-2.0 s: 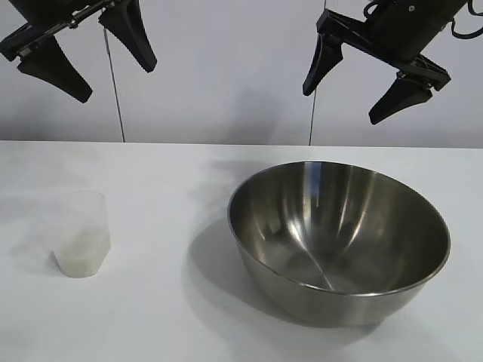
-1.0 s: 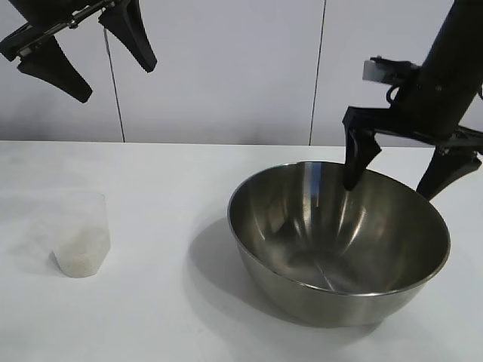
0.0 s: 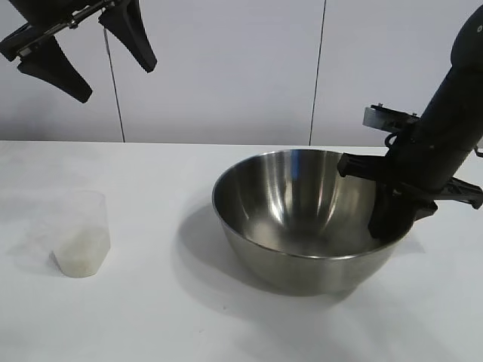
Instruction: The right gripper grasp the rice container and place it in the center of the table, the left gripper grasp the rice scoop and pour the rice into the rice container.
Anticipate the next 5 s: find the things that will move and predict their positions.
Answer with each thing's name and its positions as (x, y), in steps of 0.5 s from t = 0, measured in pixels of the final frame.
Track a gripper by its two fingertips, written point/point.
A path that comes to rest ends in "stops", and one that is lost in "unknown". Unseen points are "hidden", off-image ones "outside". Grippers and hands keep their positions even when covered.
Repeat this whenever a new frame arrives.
stainless steel bowl: (313, 220) (281, 190) (230, 225) (223, 223) stops
robot's left gripper: (108, 93)/(147, 74) (108, 93)/(147, 74) (108, 93)/(147, 74) (108, 93)/(147, 74) (108, 93)/(147, 74) (108, 93)/(147, 74) (83, 112)/(123, 99) (73, 12)/(111, 12) outside/(17, 56) outside outside
robot's right gripper: (379, 240)/(380, 240) (346, 216)/(346, 216) (299, 237)/(300, 237) (274, 221)/(299, 226) (286, 144)/(330, 155) (319, 109)/(363, 126) (319, 106)/(363, 125) (320, 109)/(363, 127) (323, 112)/(367, 128) stops

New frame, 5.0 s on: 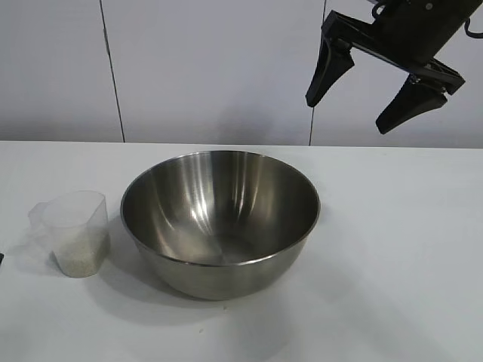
clear plastic rice scoop: (75, 232) (75, 232) (80, 231) (85, 230) (91, 226) (89, 220) (85, 214) (91, 198) (96, 150) (142, 132) (171, 140)
robot's left gripper: outside outside/(21, 253) outside/(38, 259) (12, 227)/(51, 245) (23, 210)/(63, 223) (36, 206)/(63, 212) (64, 201)/(69, 203) (75, 197)/(75, 197) (72, 124)/(73, 125) (149, 100)/(149, 100) (179, 100)/(179, 101)

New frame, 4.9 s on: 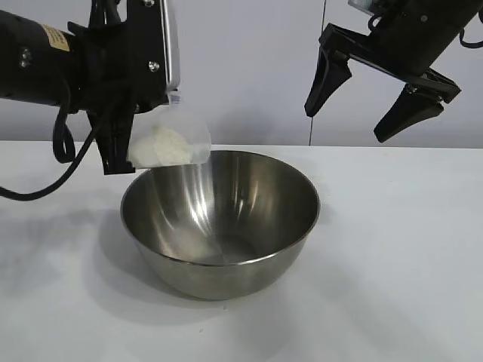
clear plastic rice scoop: (169, 136) (180, 158) (186, 150) (190, 144) (191, 144) (191, 143) (190, 144) (192, 139) (206, 123) (225, 94) (135, 40)
robot's left gripper: (177, 100)/(177, 101) (206, 122)/(206, 122) (229, 123)/(228, 124) (236, 126)/(236, 126) (236, 122)/(236, 122) (238, 126)/(237, 126) (238, 128)/(238, 129) (238, 118)/(237, 118) (238, 117)/(238, 117) (231, 50)/(231, 51) outside

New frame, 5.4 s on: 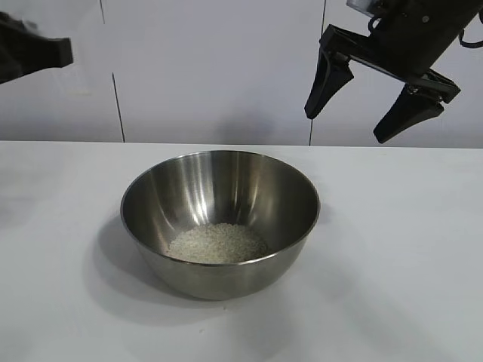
clear plastic rice scoop: (85, 51) (26, 98) (25, 162) (48, 183) (62, 195) (72, 214) (79, 221) stops
robot's left gripper: (33, 39)/(34, 39) outside outside (21, 181)/(22, 181) (55, 179)/(56, 180) (56, 208)/(57, 208) (33, 230)/(59, 237) outside/(17, 197) (1, 95)/(40, 83) (3, 19)/(41, 39) (8, 15)/(47, 24)
robot's right gripper: (323, 123)/(366, 138) (321, 121)/(364, 136) (319, 117)/(362, 133) (319, 117)/(362, 133) (319, 116)/(362, 132) stops

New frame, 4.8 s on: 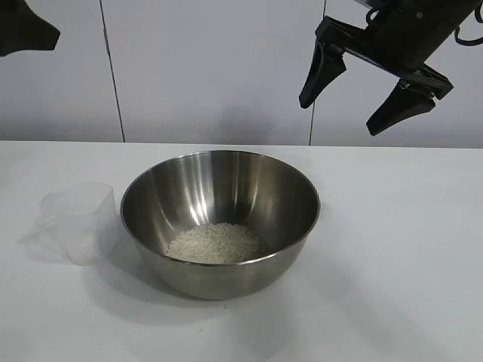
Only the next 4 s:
robot's left gripper: (15, 20)/(49, 41) (5, 0)/outside (33, 3)/outside (62, 14)/outside (66, 48)/(97, 26) (91, 111)/(121, 83) (99, 122)/(127, 87) stops

